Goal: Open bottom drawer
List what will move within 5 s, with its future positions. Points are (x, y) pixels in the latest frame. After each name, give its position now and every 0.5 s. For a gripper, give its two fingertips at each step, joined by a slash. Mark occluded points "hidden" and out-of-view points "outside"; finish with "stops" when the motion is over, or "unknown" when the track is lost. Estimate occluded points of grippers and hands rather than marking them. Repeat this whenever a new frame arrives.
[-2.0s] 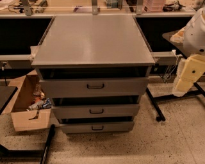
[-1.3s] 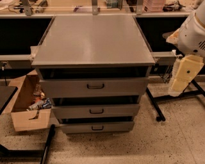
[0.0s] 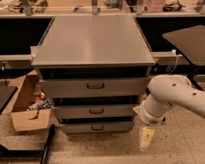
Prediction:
robot gripper with yellow fingers: (133, 109)/(143, 150) (134, 112)/(142, 151) (135, 119)/(142, 153) (132, 123)/(138, 155) (127, 124)/(133, 153) (123, 124)/(129, 152) (121, 123)/(128, 152) (120, 123)/(127, 150) (119, 123)/(126, 148) (118, 121)/(123, 145) (117, 119)/(121, 143)

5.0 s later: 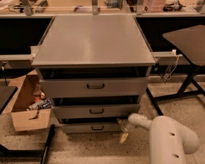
gray drawer with black handle: (97, 124) (97, 124) (97, 127) (97, 130) (97, 130) (97, 130) (97, 130) (97, 130) (97, 132) (98, 134) (98, 136)
robot gripper with yellow fingers: (117, 119)/(121, 143) (116, 120)/(118, 136) (116, 125)/(116, 135) (116, 130)/(117, 137) (116, 130)/(117, 138) (116, 128)/(118, 140) (116, 121)/(120, 145) (115, 123)/(120, 147) (115, 128)/(120, 148) (115, 135)/(119, 150) (116, 143)/(118, 151)

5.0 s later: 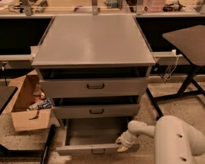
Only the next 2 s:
robot gripper with yellow fingers: (116, 143)/(118, 151) (116, 145)/(118, 153) (116, 147)/(118, 156) (115, 147)/(118, 157) (114, 146)/(120, 161)

